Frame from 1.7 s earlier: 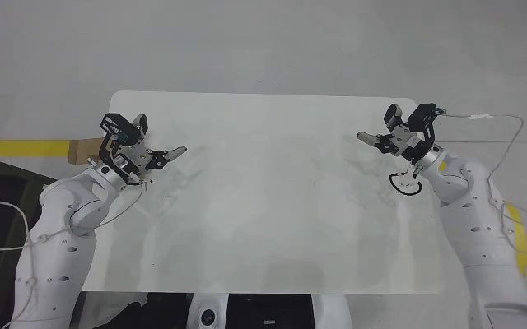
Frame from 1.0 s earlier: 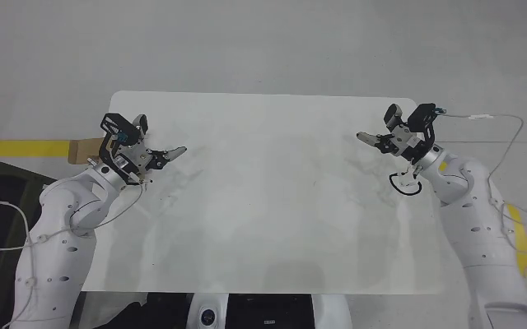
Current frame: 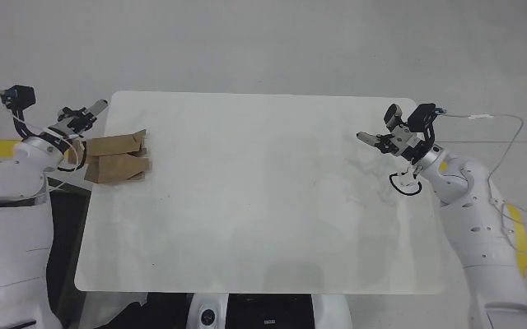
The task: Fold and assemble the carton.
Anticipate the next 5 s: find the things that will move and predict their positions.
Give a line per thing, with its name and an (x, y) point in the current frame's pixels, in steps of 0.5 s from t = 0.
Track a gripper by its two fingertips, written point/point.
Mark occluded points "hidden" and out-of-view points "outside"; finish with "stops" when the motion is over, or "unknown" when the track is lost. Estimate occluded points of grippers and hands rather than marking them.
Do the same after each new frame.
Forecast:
brown cardboard carton: (113, 157) (113, 157) (113, 157) (113, 156) (112, 151) (110, 146) (112, 135) (133, 109) (187, 107) (232, 125) (241, 153)
robot's left gripper: (75, 116)/(104, 102) (35, 131)/(61, 107) (23, 169)/(41, 137) (48, 183)/(51, 153) (70, 182)/(65, 152) (76, 157)/(74, 150) (61, 126)/(61, 126) (88, 90)/(87, 89) (151, 77)/(151, 77) (210, 88)/(210, 88) (238, 116)/(238, 116)

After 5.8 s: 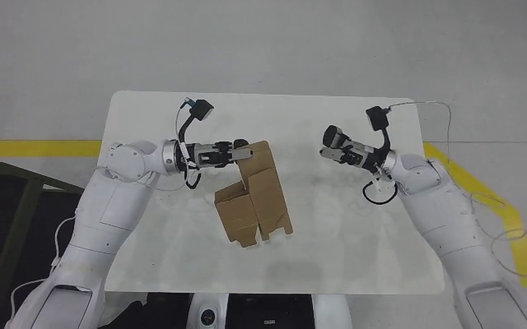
brown cardboard carton: (255, 199) (257, 200) (256, 202) (256, 202) (255, 200) (266, 179) (275, 160) (276, 155) (275, 153) (269, 147) (265, 163)
robot's left gripper: (252, 152)/(252, 152) (257, 154)/(257, 154) (257, 157)/(257, 157) (258, 159)/(258, 159) (256, 151)/(255, 156) (228, 136)/(231, 148) (232, 163)/(236, 187) (242, 172)/(249, 193) (253, 180)/(254, 181) (250, 175)/(250, 175) (236, 179)/(236, 179)
robot's right gripper: (322, 153)/(322, 133) (292, 175)/(285, 158) (284, 195)/(275, 173) (271, 191)/(269, 186) (268, 186)/(268, 186) (283, 166)/(283, 166) (294, 146)/(294, 146) (295, 143)/(295, 143) (294, 143)/(294, 143) (299, 145)/(295, 138) (315, 162)/(311, 146)

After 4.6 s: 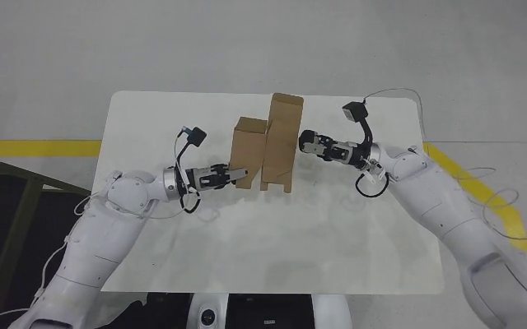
brown cardboard carton: (268, 146) (264, 167) (265, 179) (265, 191) (265, 202) (269, 214) (270, 215) (268, 212) stops
robot's left gripper: (246, 171)/(246, 171) (236, 183)/(236, 183) (235, 198)/(235, 198) (236, 199)/(236, 199) (237, 211)/(237, 211) (240, 220)/(240, 220) (241, 221)/(241, 221) (241, 221)/(241, 221) (237, 214)/(237, 214) (238, 217)/(238, 217) (237, 218)/(237, 219)
robot's right gripper: (305, 148)/(299, 139) (315, 165)/(310, 148) (314, 172)/(308, 153) (313, 172)/(307, 153) (310, 184)/(305, 168) (307, 193)/(300, 177) (302, 199)/(293, 185) (302, 199)/(293, 185) (300, 200)/(292, 186) (304, 202)/(298, 186) (295, 202)/(293, 194)

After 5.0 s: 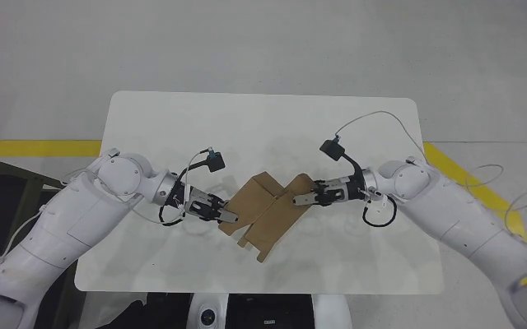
brown cardboard carton: (265, 212) (268, 196) (270, 181) (270, 174) (270, 174) (267, 174) (263, 177) (260, 178) (259, 179) (254, 182) (251, 192)
robot's left gripper: (237, 218)/(237, 219) (236, 207)/(237, 214) (225, 182)/(231, 188) (226, 176)/(225, 171) (230, 176)/(222, 172) (228, 170)/(221, 164) (229, 168)/(222, 161) (231, 173)/(230, 168) (231, 173)/(231, 172) (231, 172)/(231, 172) (234, 182)/(234, 182)
robot's right gripper: (295, 202)/(293, 194) (294, 194)/(294, 194) (296, 173)/(296, 173) (295, 170)/(295, 170) (295, 171)/(295, 171) (292, 171)/(292, 171) (287, 174)/(287, 174) (286, 175)/(286, 175) (285, 176)/(285, 176) (294, 175)/(297, 175) (318, 185)/(300, 181)

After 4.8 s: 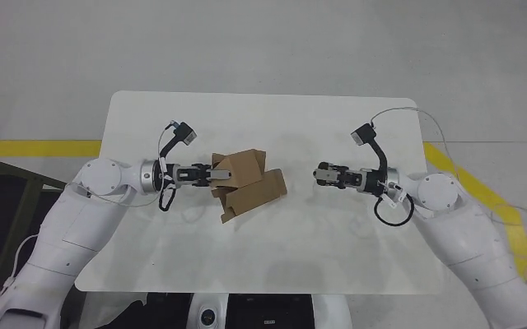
brown cardboard carton: (245, 183) (259, 205) (261, 203) (263, 201) (265, 201) (267, 204) (268, 205) (268, 203) (268, 201) (268, 198) (267, 193)
robot's left gripper: (230, 174)/(230, 174) (243, 196)/(243, 196) (246, 197)/(246, 197) (245, 199)/(245, 199) (244, 200)/(244, 200) (247, 203)/(247, 203) (248, 203)/(248, 203) (246, 197)/(236, 196) (251, 199)/(233, 196) stops
robot's right gripper: (316, 174)/(314, 172) (305, 196)/(279, 189) (293, 196)/(270, 192) (296, 183)/(274, 183) (279, 193)/(267, 193) (266, 200)/(261, 200) (262, 202)/(262, 202) (262, 203)/(262, 203) (259, 197)/(259, 197) (261, 195)/(261, 195) (259, 190)/(259, 190)

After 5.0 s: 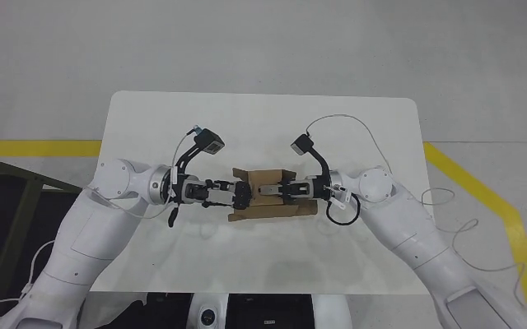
brown cardboard carton: (267, 193) (264, 193) (268, 191) (273, 193) (262, 210) (257, 213) (264, 194) (270, 177) (266, 172) (263, 172) (272, 172)
robot's left gripper: (250, 196)/(232, 197) (252, 197)/(240, 197) (250, 195)/(238, 196) (237, 185)/(224, 184) (234, 183)/(221, 182) (241, 188)/(226, 188) (232, 186)/(224, 190) (241, 197)/(234, 199) (250, 206)/(243, 208) (248, 201)/(240, 202) (241, 200)/(235, 202)
robot's right gripper: (259, 190)/(259, 190) (255, 191)/(255, 191) (256, 189)/(256, 189) (264, 190)/(264, 190) (253, 210)/(253, 209) (244, 217)/(244, 217) (260, 188)/(260, 188) (262, 174)/(262, 174) (257, 171)/(257, 171) (252, 176)/(252, 176) (263, 167)/(263, 167)

